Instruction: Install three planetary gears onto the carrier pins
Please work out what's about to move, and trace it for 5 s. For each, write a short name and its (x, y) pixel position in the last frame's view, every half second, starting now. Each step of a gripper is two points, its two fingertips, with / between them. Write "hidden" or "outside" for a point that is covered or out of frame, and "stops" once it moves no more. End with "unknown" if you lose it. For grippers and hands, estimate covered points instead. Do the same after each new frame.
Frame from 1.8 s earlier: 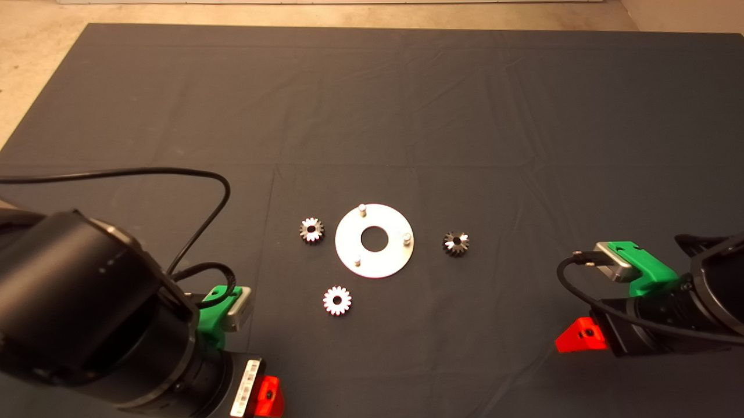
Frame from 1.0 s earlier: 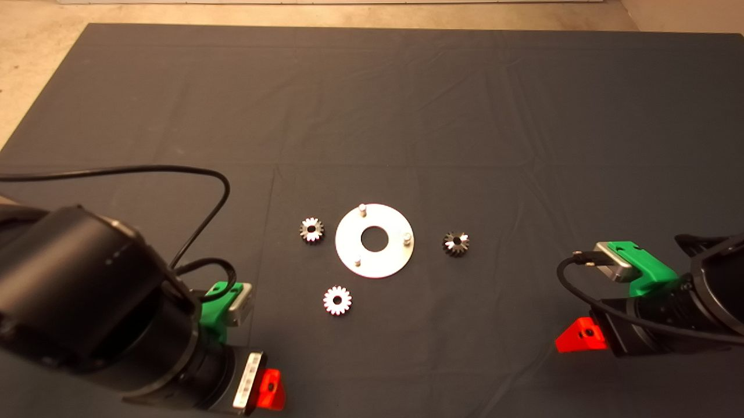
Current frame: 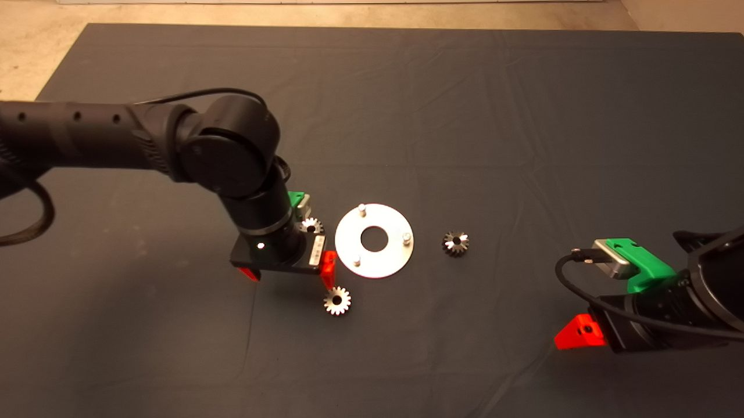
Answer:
robot's left gripper: (261, 284)/(323, 287) (291, 254)/(349, 256) (290, 233)/(345, 233) (286, 230)/(338, 230) (287, 233)/(336, 233) (290, 237)/(334, 237) (295, 238)/(333, 237) (296, 239)/(329, 239) (299, 239)/(329, 239) stops

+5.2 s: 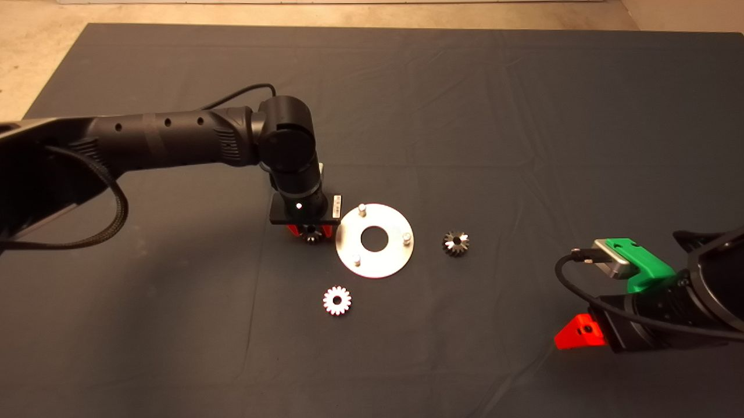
small silver gear: (312, 230) (312, 230) (310, 218) (308, 201) (327, 198) (349, 202) (355, 199) stops
robot's left gripper: (304, 235)/(326, 234) (305, 235)/(324, 234) (306, 235)/(324, 235) (303, 201)/(321, 201) (329, 204)/(347, 205) (343, 203)/(361, 204) (352, 200)/(370, 202) stops

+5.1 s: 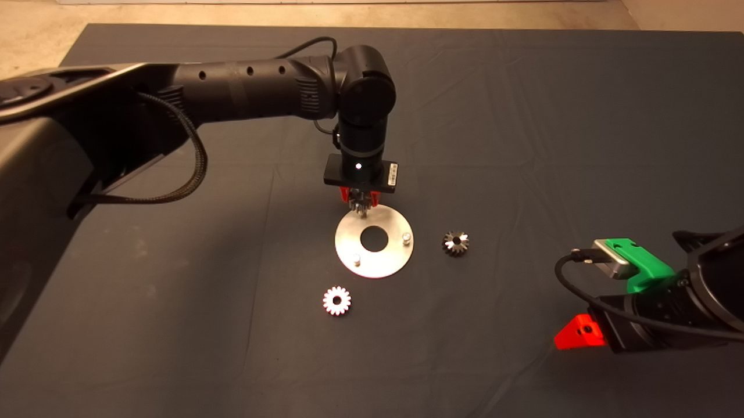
robot's left gripper: (354, 203)/(371, 204) (356, 207)/(373, 209) (356, 208)/(373, 209) (356, 208)/(373, 210) (355, 207)/(372, 209) (353, 207)/(373, 209) (348, 206)/(373, 209) (321, 236)/(356, 236) (285, 275)/(327, 269) (270, 292)/(314, 285) (279, 321)/(323, 315)
robot's right gripper: (564, 344)/(632, 341) (564, 344)/(632, 341) (564, 344)/(632, 341) (564, 344)/(632, 341) (564, 344)/(632, 341) (564, 344)/(632, 341) (564, 344)/(632, 341) (560, 331)/(623, 322) (507, 258)/(559, 248) (470, 236)/(519, 223) (457, 231)/(505, 218)

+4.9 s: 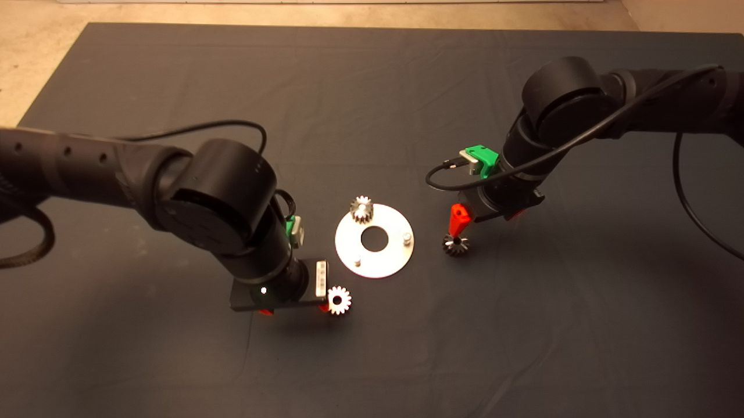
robot's left gripper: (277, 315)/(321, 309) (301, 332)/(343, 329) (318, 323)/(360, 322) (320, 311)/(360, 311) (319, 306)/(364, 307) (321, 300)/(365, 301) (322, 306)/(364, 306) (325, 306)/(361, 306) (328, 310)/(357, 310) (328, 310)/(356, 310) (331, 303)/(354, 304)

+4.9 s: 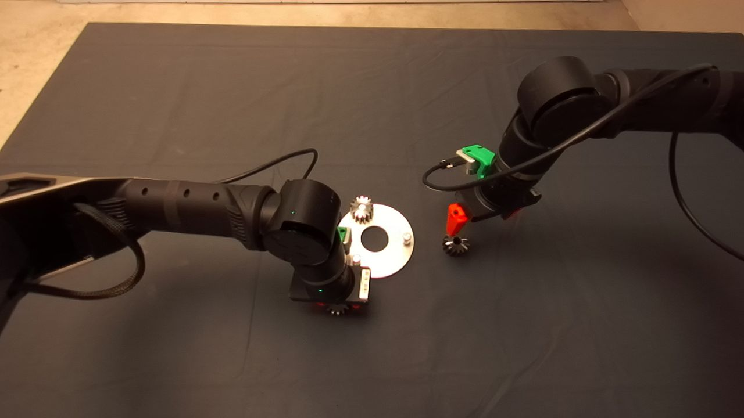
small silver gear: (337, 301) (337, 301) (337, 301) (337, 294) (337, 277) (343, 269) (348, 262) (351, 255) stops
robot's left gripper: (330, 304)/(355, 304) (331, 303)/(352, 304) (333, 303)/(351, 304) (333, 303)/(350, 303) (329, 275)/(347, 275) (334, 266)/(351, 267) (345, 263)/(363, 264) (346, 253)/(363, 254) (347, 253)/(364, 254) (347, 253)/(364, 254) (353, 256)/(370, 257)

